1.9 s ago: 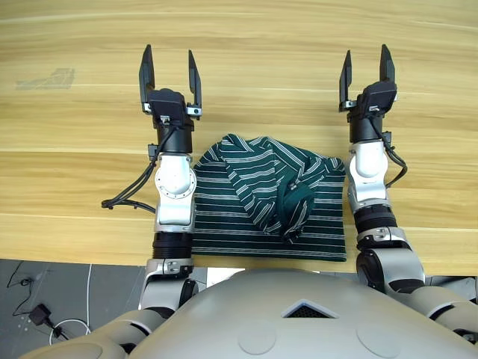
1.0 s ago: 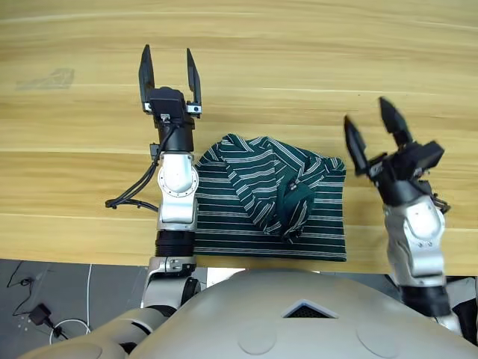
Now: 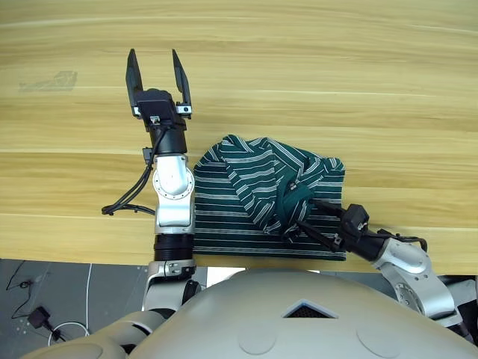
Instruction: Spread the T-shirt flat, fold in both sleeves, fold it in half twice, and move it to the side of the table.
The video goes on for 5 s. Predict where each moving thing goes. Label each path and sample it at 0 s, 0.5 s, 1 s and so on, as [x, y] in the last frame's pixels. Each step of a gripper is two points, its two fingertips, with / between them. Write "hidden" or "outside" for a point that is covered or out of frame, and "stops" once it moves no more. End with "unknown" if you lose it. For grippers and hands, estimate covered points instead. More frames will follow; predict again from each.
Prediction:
green striped T-shirt: [269, 203] [268, 203] [266, 204] [265, 203] [267, 196] [268, 192] [267, 193] [267, 193] [258, 188] stops
left gripper: [132, 49]/[173, 49] [132, 51]/[173, 52] [132, 54]/[172, 54] [134, 54]/[175, 55] [213, 118]/[245, 134] [266, 161]/[292, 186] [267, 157]/[285, 174] [256, 157]/[264, 162] [203, 107]/[208, 111] [194, 99]/[197, 103] [195, 101]/[198, 104]
right gripper: [297, 222]/[310, 201] [297, 217]/[307, 201] [297, 211]/[304, 202] [302, 191]/[306, 186] [306, 121]/[308, 111] [296, 94]/[298, 83] [292, 96]/[294, 85] [296, 101]/[298, 91] [300, 147]/[303, 140] [293, 165]/[301, 149] [285, 173]/[294, 156]

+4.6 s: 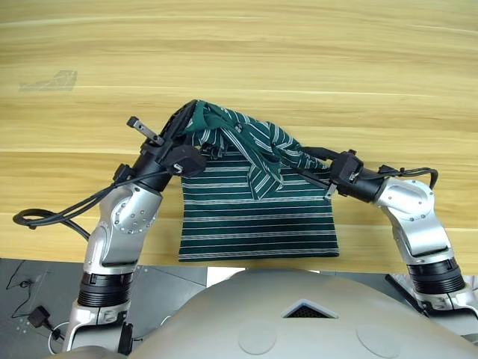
green striped T-shirt: [255, 188] [255, 188] [255, 188] [255, 188] [255, 188] [259, 156] hidden [265, 85] [262, 126] [262, 146] [262, 147]
left gripper: [195, 100]/[198, 104] [195, 101]/[198, 104] [195, 101]/[198, 105] [200, 104]/[202, 108] [201, 105]/[204, 109] [193, 59]/[196, 65] outside [227, 131]/[228, 135] [226, 185]/[227, 189] [219, 204]/[216, 225] [207, 76]/[217, 112]
right gripper: [291, 167]/[300, 149] [283, 175]/[293, 157] [275, 183]/[285, 166] [269, 176]/[283, 159] [274, 172]/[281, 165] [321, 78]/[326, 70] outside [311, 134]/[314, 129] [312, 177]/[313, 171] [313, 222]/[314, 202] [304, 115]/[314, 95]

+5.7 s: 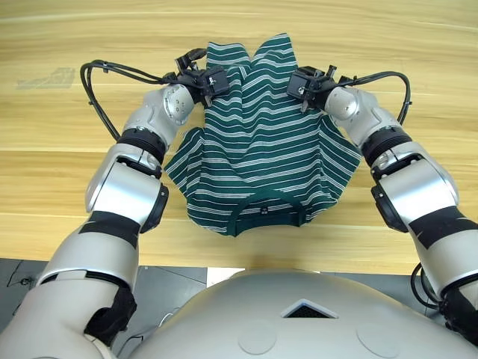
green striped T-shirt: [262, 147] [268, 140] [274, 134] [276, 134] [278, 133] [278, 133] [274, 138] [270, 142] [266, 147] [260, 154] [255, 160]
left gripper: [207, 51]/[223, 79] [204, 52]/[220, 82] [202, 60]/[217, 92] [202, 97]/[217, 130] [202, 134]/[217, 168] [234, 171]/[236, 200] [227, 180]/[227, 208] [224, 185]/[223, 214] [209, 176]/[214, 204] [172, 147]/[197, 175] [144, 128]/[182, 155]
right gripper: [291, 88]/[300, 71] [303, 94]/[313, 75] [318, 89]/[331, 71] [345, 45]/[370, 35] [373, 0]/[409, 0] [373, 0]/[410, 0] [374, 0]/[410, 0] [379, 0]/[415, 0] [383, 2]/[417, 0] [384, 6]/[416, 0] [384, 9]/[415, 0]

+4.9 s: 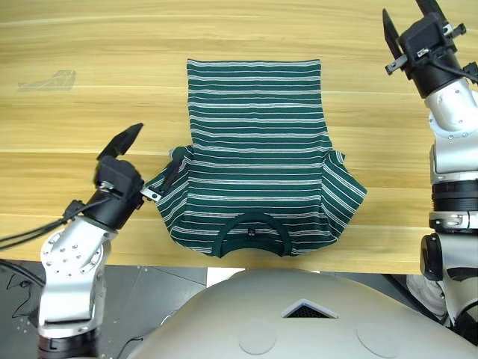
green striped T-shirt: [255, 160] [255, 160] [255, 160] [256, 160] [256, 160] [257, 160] [262, 159] stops
left gripper: [143, 123]/[184, 152] [147, 146]/[173, 167] [151, 169]/[161, 182] [152, 183]/[154, 189] [153, 184]/[155, 188] [163, 178]/[166, 181] [196, 171]/[200, 174] [227, 187]/[232, 193] [178, 158]/[198, 166] [68, 98]/[101, 99] [79, 99]/[110, 101]
right gripper: [384, 9]/[415, 0] [385, 8]/[416, 0] [387, 7]/[417, 0] [387, 8]/[417, 0] [385, 11]/[414, 0] [382, 15]/[410, 0] [382, 19]/[409, 1] [388, 28]/[414, 9] [392, 73]/[413, 58] [383, 158]/[393, 150] [363, 188]/[369, 180]

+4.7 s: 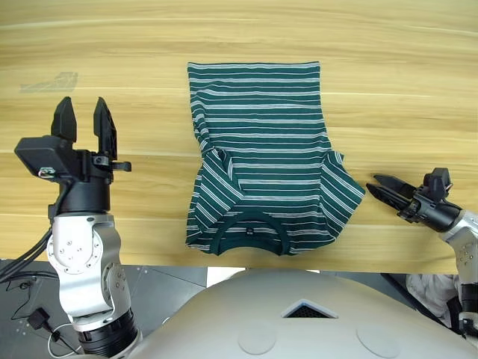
left gripper: [68, 96]/[100, 97] [86, 101]/[117, 103] [100, 108]/[129, 111] [108, 111]/[136, 113] [115, 112]/[142, 115] [125, 114]/[152, 122] [138, 116]/[163, 131] [160, 145]/[176, 162] [184, 182]/[189, 198] [203, 211]/[200, 227] [198, 214]/[196, 223]
right gripper: [367, 184]/[373, 176] [361, 190]/[365, 183] [359, 193]/[361, 190] [357, 182]/[359, 179] [321, 196]/[323, 193] [316, 182]/[322, 175] [337, 144]/[349, 129] [336, 157]/[346, 154] [329, 183]/[337, 196] [323, 205]/[328, 229] [320, 215]/[323, 228]

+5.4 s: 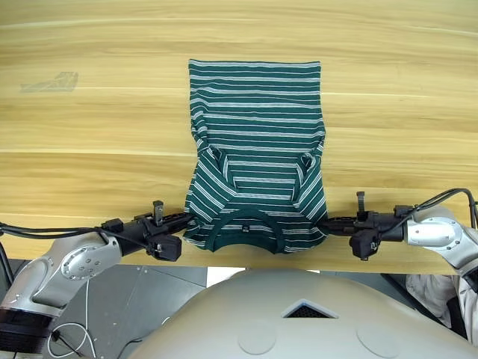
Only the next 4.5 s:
green striped T-shirt: [255, 156] [249, 165] [254, 179] [249, 159] [244, 139] [240, 123] [239, 122] [241, 120] [263, 122] [270, 134]
left gripper: [193, 216]/[193, 221] [174, 218]/[174, 221] [176, 230]/[176, 234] [173, 172]/[177, 178] [171, 114]/[178, 122] [163, 64]/[176, 73] [118, 37]/[150, 47] [52, 0]/[105, 0] [65, 0]/[117, 8] [86, 0]/[134, 16]
right gripper: [317, 223]/[318, 227] [336, 211]/[336, 206] [345, 224]/[345, 220] [335, 170]/[338, 163] [325, 115]/[331, 106] [318, 72]/[327, 60] [313, 77]/[322, 65] [286, 98]/[289, 80] [305, 132]/[305, 116] [298, 184]/[296, 171]

